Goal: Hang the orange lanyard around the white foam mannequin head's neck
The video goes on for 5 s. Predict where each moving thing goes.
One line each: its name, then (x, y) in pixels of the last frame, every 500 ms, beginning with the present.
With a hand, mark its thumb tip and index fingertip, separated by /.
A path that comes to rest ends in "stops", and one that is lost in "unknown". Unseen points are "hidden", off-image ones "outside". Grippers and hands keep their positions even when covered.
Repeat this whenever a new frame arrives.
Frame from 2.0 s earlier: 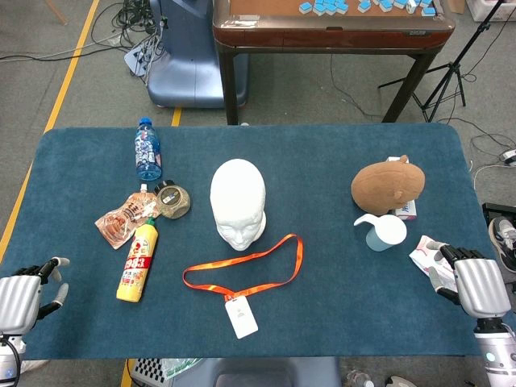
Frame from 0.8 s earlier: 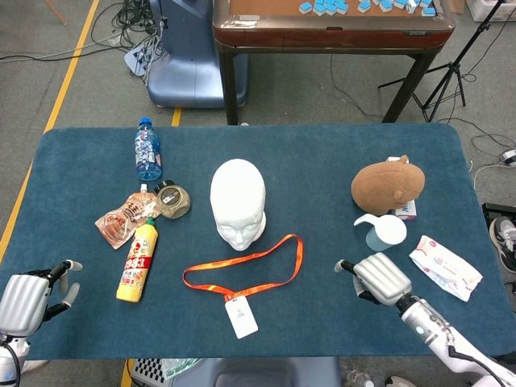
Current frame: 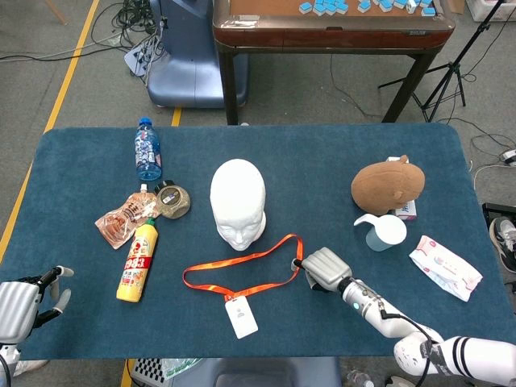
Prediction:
left robot hand: (69, 290)/(73, 273) (68, 291)/(71, 274) (75, 291)/(79, 274) (95, 284)/(101, 266) (131, 273)/(139, 256) (169, 273)/(178, 258) (191, 273)/(199, 259) (197, 273)/(204, 261) (201, 273)/(205, 263) (205, 271)/(207, 264) (209, 274)/(210, 268)
right robot hand: (307, 273)/(293, 268) (305, 273)/(291, 266) (317, 289)/(304, 281) (326, 298)/(311, 268) (323, 292)/(320, 239) (336, 283)/(337, 228) (340, 286)/(341, 231) (344, 286)/(346, 232) (347, 287)/(349, 233) (350, 287)/(352, 233) (352, 290)/(346, 237)

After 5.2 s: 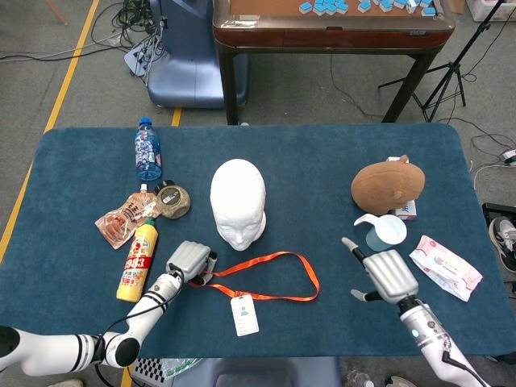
orange lanyard with white badge: (252, 293) (252, 293) (252, 293) (252, 293) (252, 293) (251, 293) (251, 288) (250, 273) (242, 252) (237, 236) (236, 232)
left robot hand: (210, 275)/(211, 269) (210, 274)/(210, 269) (210, 275)/(210, 271) (209, 276)/(208, 271) (208, 277)/(207, 272) (208, 276)/(207, 271) (205, 262)/(204, 257) (200, 232)/(196, 227) (192, 211)/(188, 205) (190, 193)/(186, 187) (193, 181)/(191, 176)
right robot hand: (352, 291)/(343, 239) (326, 278)/(318, 246) (305, 268)/(305, 252) (294, 261)/(297, 252) (288, 257)/(292, 252) (286, 256)/(289, 252) (290, 251)/(294, 246) (304, 227)/(309, 222) (299, 205)/(305, 201) (291, 187)/(297, 184) (286, 176)/(291, 173)

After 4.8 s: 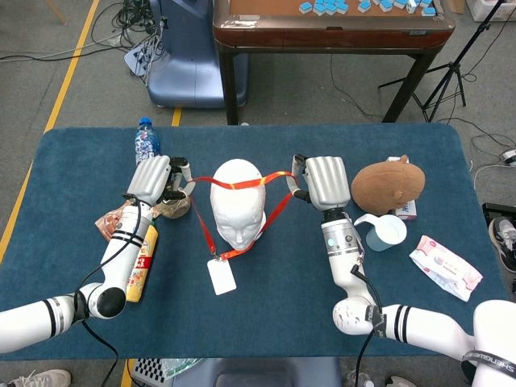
left robot hand: (193, 183)/(190, 179) (193, 178)/(191, 171) (197, 176)/(185, 134) (197, 167)/(178, 130) (189, 154)/(168, 124) (175, 145)/(158, 120) (157, 196)/(140, 142) (138, 231)/(136, 204) (148, 259)/(154, 245) (171, 271)/(184, 257) (186, 272)/(203, 254)
right robot hand: (288, 177)/(293, 175) (283, 173)/(287, 169) (279, 180)/(288, 124) (282, 179)/(293, 120) (280, 172)/(295, 115) (273, 173)/(289, 117) (285, 206)/(290, 147) (335, 236)/(341, 181) (370, 250)/(381, 197) (385, 259)/(392, 209) (394, 266)/(399, 219)

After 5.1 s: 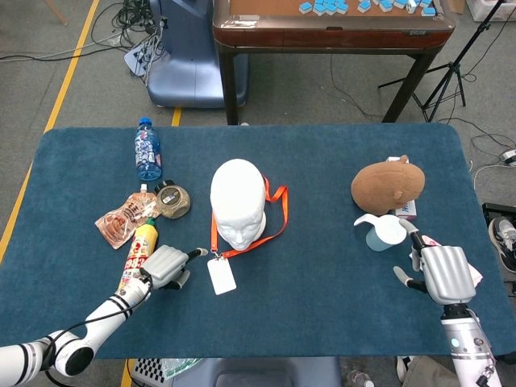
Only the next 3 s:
orange lanyard with white badge: (243, 236) (244, 239) (246, 244) (247, 246) (247, 247) (249, 253) (249, 253)
left robot hand: (189, 272)/(206, 252) (203, 278)/(218, 260) (221, 294)/(235, 276) (222, 296)/(236, 278) (217, 290)/(231, 272) (219, 295)/(233, 275) (192, 274)/(206, 248)
right robot hand: (395, 268)/(401, 221) (400, 269)/(409, 223) (405, 271)/(415, 224) (408, 272)/(420, 224) (412, 273)/(425, 225) (418, 273)/(433, 225) (425, 269)/(443, 223)

